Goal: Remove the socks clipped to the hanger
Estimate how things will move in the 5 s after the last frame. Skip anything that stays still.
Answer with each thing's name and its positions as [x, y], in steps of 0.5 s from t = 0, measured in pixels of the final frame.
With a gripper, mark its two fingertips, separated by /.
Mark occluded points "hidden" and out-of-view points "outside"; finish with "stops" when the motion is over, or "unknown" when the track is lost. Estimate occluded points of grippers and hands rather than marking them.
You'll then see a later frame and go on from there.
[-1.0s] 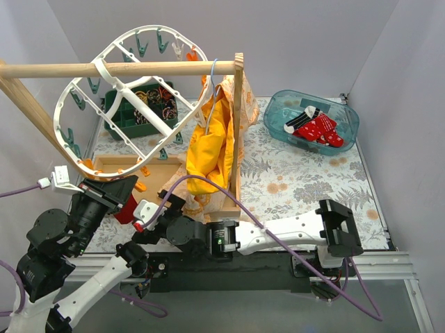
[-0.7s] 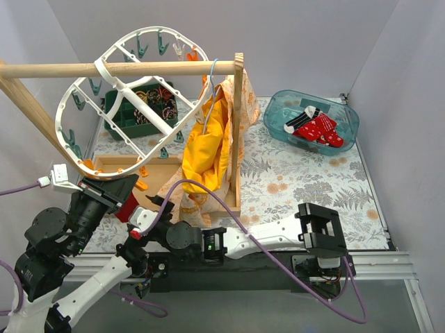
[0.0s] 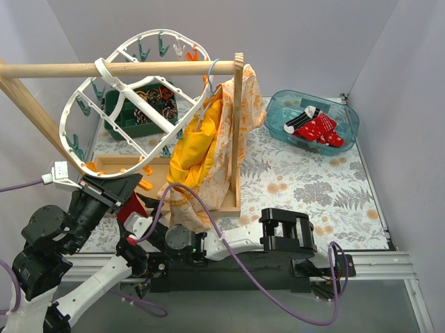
red sock with white face: [130, 206] [130, 205] [131, 204] [134, 208] [140, 207] [140, 212] [141, 216] [149, 230] [172, 232] [204, 197] hidden
white round clip hanger: [136, 103] [136, 103] [136, 103] [129, 106] [127, 107] [126, 109] [128, 108] stops
yellow garment: [195, 144] [193, 144] [191, 144] [200, 145] [206, 146] stops
robot's left gripper: [138, 175]/[139, 174] [139, 176]/[140, 175] [139, 176]/[140, 175] [134, 185]/[143, 183] [116, 193]/[119, 192] [108, 194]/[115, 189] [113, 182]/[116, 180] stops
robot's right gripper: [117, 217]/[136, 193] [111, 205]/[127, 187] [122, 193]/[123, 192] [133, 201]/[133, 201] [139, 205]/[139, 205] [137, 212]/[137, 212] [137, 215]/[137, 215] [141, 228]/[141, 228] [158, 257]/[158, 257] [206, 179]/[206, 179] [310, 113]/[310, 113]

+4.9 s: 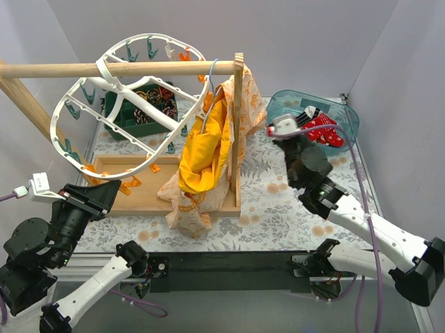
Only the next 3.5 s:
white round clip hanger: [129, 107] [130, 105] [131, 102] [131, 101] [119, 111] [112, 116] stops
robot's left gripper: [115, 182]/[117, 180] [119, 182]/[121, 180] [126, 182]/[129, 181] [130, 182]/[133, 180] [131, 191]/[142, 185] [115, 205]/[120, 205] [111, 213]/[113, 217] [130, 212]/[132, 214]
robot's right gripper: [295, 119]/[295, 119] [316, 98]/[316, 98] [316, 90]/[317, 90] [308, 102]/[318, 104] [298, 108]/[320, 112] [279, 120]/[304, 121] [264, 165]/[288, 163] [261, 203]/[280, 202]

